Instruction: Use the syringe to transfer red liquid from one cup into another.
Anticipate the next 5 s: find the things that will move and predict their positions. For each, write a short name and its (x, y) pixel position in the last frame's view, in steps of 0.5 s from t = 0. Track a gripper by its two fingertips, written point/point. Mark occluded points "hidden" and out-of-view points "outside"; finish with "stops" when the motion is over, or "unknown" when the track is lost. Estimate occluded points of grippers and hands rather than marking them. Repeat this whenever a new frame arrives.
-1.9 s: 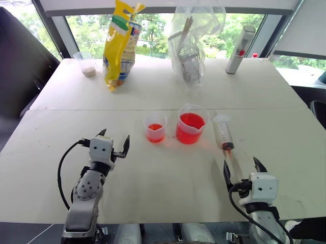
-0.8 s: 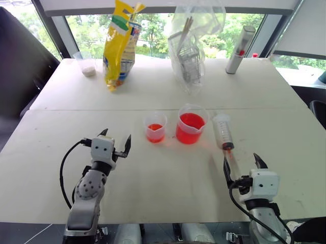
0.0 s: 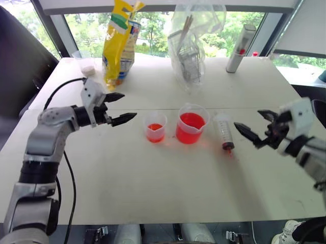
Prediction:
clear plastic syringe: (224, 132) (228, 133) (226, 132) (226, 132) (228, 76) (208, 70) (191, 94) stops
left gripper: (125, 95)/(137, 113) (143, 100)/(146, 121) (152, 101)/(154, 124) (157, 100)/(157, 125) (159, 85)/(160, 109) (161, 72)/(161, 97) (170, 63)/(171, 88) (190, 56)/(195, 77) (191, 67)/(196, 73) (190, 65)/(195, 70) (190, 62)/(195, 67)
right gripper: (234, 123)/(257, 111) (223, 122)/(241, 115) (215, 130)/(230, 122) (218, 135)/(226, 128) (216, 84)/(232, 78) (196, 78)/(215, 74) (181, 100)/(198, 97) (180, 101)/(197, 97) stops

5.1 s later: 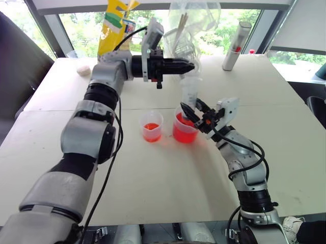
clear plastic syringe: (190, 94) (190, 93) (190, 92) (188, 93) (187, 93) (176, 41) (152, 83) (150, 90) (151, 90) (151, 94) (150, 97)
left gripper: (190, 62)/(195, 67) (190, 59)/(195, 64) (190, 58)/(195, 63) (172, 43)/(178, 56) (152, 40)/(158, 59) (140, 46)/(147, 65) (123, 36)/(130, 58) (145, 47)/(151, 65) (149, 55)/(154, 60) (150, 61)/(155, 66) (151, 67)/(155, 73)
right gripper: (180, 102)/(196, 98) (180, 102)/(196, 98) (180, 102)/(196, 98) (178, 104)/(194, 98) (178, 104)/(193, 99) (163, 56)/(185, 50) (144, 96)/(159, 89) (143, 101)/(157, 94) (144, 101)/(158, 95) (143, 103)/(157, 96) (142, 105)/(156, 97)

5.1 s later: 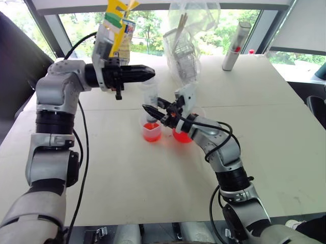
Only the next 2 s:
clear plastic syringe: (150, 98) (150, 83) (178, 57) (229, 94) (223, 129)
left gripper: (151, 69)/(155, 74) (146, 61)/(157, 79) (130, 90)/(138, 107) (141, 106)/(147, 126) (145, 111)/(151, 132)
right gripper: (142, 105)/(156, 98) (142, 93)/(156, 85) (169, 67)/(185, 61) (220, 98)/(230, 93) (215, 130)/(224, 125)

